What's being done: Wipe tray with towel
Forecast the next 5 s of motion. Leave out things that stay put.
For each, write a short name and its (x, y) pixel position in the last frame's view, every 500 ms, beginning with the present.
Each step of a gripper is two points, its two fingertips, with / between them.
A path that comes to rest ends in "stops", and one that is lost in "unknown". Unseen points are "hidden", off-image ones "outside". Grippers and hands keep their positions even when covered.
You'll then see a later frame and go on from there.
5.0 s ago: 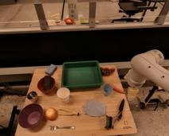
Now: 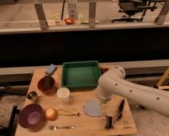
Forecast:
robot's right gripper: (103, 110)/(94, 91) (101, 111)/(92, 92) (99, 111)/(91, 93) (98, 111)/(89, 94) (97, 111)/(89, 95) (97, 112)/(89, 96) (97, 112)/(89, 96) (97, 111)/(90, 95) (97, 111)/(90, 96) (98, 112)/(90, 97) (96, 110)/(92, 101)

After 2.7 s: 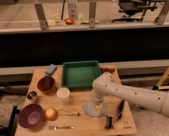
light blue-gray towel: (95, 108) (95, 108) (95, 108) (95, 108) (95, 109) (95, 107) (94, 104) (94, 100) (94, 97) (93, 93) (93, 90)
robot's right gripper: (97, 112)/(89, 96) (97, 111)/(89, 96) (97, 111)/(90, 95) (97, 112)/(90, 96) (97, 112)/(91, 98) (95, 107)/(93, 103) (94, 104)/(93, 103) (95, 102)/(94, 101) (95, 96)/(94, 96) (95, 90)/(94, 89) (95, 83)/(94, 82)

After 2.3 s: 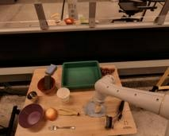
light blue-gray towel: (95, 109) (95, 105) (94, 102) (94, 98) (93, 95) (93, 91) (93, 88) (92, 84) (92, 81) (91, 78) (91, 74)
robot's right gripper: (96, 110)/(92, 101) (95, 106)/(94, 105) (94, 103)/(94, 102) (95, 100)/(95, 99) (95, 91)/(94, 90) (95, 86)/(94, 85) (95, 81)/(94, 80) (93, 76)/(93, 75) (91, 73)/(91, 72) (90, 71)/(90, 70) (90, 71)/(90, 70)

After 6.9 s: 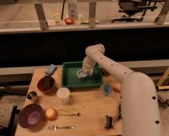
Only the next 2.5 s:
light blue-gray towel: (85, 73) (84, 73) (84, 72) (82, 73) (79, 78) (85, 79)
robot's right gripper: (84, 70)/(84, 69) (84, 69)/(83, 69) (84, 69)/(84, 68) (81, 70)/(81, 70) (78, 75)/(77, 74) (84, 76)/(84, 75)

